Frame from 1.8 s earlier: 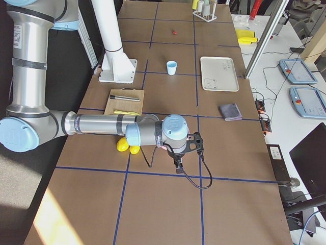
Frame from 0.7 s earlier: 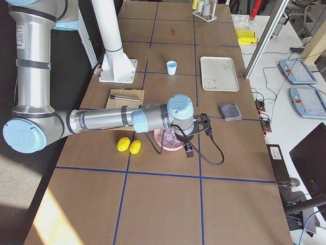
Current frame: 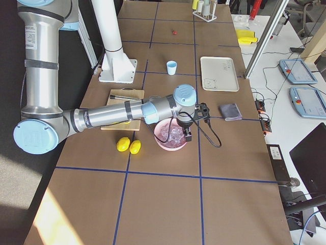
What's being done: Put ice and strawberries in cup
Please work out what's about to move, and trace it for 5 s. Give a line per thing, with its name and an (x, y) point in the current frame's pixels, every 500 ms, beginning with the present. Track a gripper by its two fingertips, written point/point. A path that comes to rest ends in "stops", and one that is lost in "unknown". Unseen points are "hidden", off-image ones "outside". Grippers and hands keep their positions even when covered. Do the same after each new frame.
clear ice cube: (180, 143) (180, 143) (180, 143) (180, 143) (180, 143) (180, 143) (180, 143) (180, 141) (179, 138) (180, 133) (185, 111)
robot's right gripper: (183, 123)/(187, 139) (181, 125)/(184, 136) (181, 129)/(184, 138) (180, 132)/(182, 140) (178, 133)/(181, 142) (177, 136)/(180, 144) (176, 136)/(178, 144) (175, 137)/(177, 144) (176, 137)/(177, 142) (176, 132)/(177, 135) (181, 111)/(182, 114)

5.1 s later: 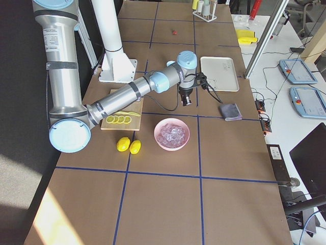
clear ice cube: (187, 104) (182, 73) (179, 68) (176, 66) (173, 64) hidden hidden hidden hidden hidden hidden
robot's right gripper: (183, 102)/(184, 105) (181, 71)/(181, 73) (175, 63)/(176, 65) (174, 62)/(174, 64) (172, 62)/(172, 64) (172, 60)/(172, 62) (172, 55)/(173, 62) (176, 55)/(177, 64) (180, 67)/(184, 76) (180, 84)/(186, 93) (176, 101)/(182, 111)

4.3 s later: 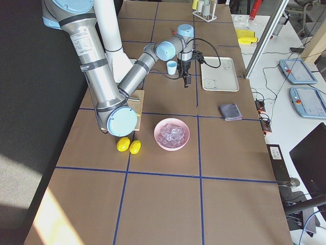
robot's right gripper: (181, 78)/(186, 87) (177, 94)/(184, 104) (175, 108)/(181, 119) (174, 117)/(180, 129) (175, 121)/(180, 134) (175, 123)/(180, 134) (174, 125)/(178, 135) (173, 125)/(177, 135) (173, 126)/(176, 135) stops

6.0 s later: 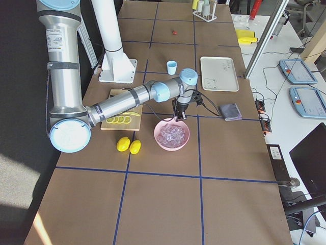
clear ice cube: (180, 120) (182, 106) (181, 93) (179, 80) (177, 67) hidden hidden hidden hidden hidden hidden
robot's right gripper: (176, 119)/(177, 121) (178, 94)/(179, 97) (175, 69)/(175, 71) (174, 61)/(174, 63) (175, 59)/(176, 61) (174, 60)/(174, 62) (173, 55)/(174, 63) (175, 54)/(176, 63) (177, 69)/(180, 79) (173, 93)/(179, 103) (169, 111)/(175, 122)

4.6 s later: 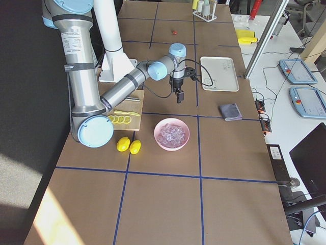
clear ice cube: (172, 138) (172, 138) (172, 138) (172, 138) (172, 138) (172, 138) (172, 138) (172, 137) (177, 124) (182, 111) (183, 95)
robot's right gripper: (172, 97)/(178, 107) (169, 113)/(175, 124) (169, 122)/(174, 134) (169, 128)/(173, 139) (168, 130)/(172, 141) (169, 133)/(171, 141) (169, 133)/(171, 140) (168, 134)/(170, 138) (169, 131)/(171, 135) (175, 114)/(177, 118) (183, 84)/(184, 88)

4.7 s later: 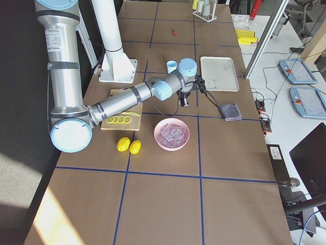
clear ice cube: (184, 106) (181, 87) (178, 68) hidden hidden hidden hidden hidden hidden hidden hidden
robot's left gripper: outside outside outside outside outside outside/(178, 1) (177, 6)/(177, 10) (175, 17)/(175, 22) (173, 25)/(173, 31) (173, 29)/(173, 34) (173, 30)/(173, 35)
robot's right gripper: (180, 102)/(181, 106) (181, 72)/(181, 76) (174, 59)/(175, 63) (174, 58)/(174, 61) (172, 58)/(172, 61) (173, 54)/(173, 62) (176, 55)/(177, 65) (180, 64)/(182, 74) (181, 74)/(185, 85) (183, 84)/(188, 96) (183, 93)/(189, 105)

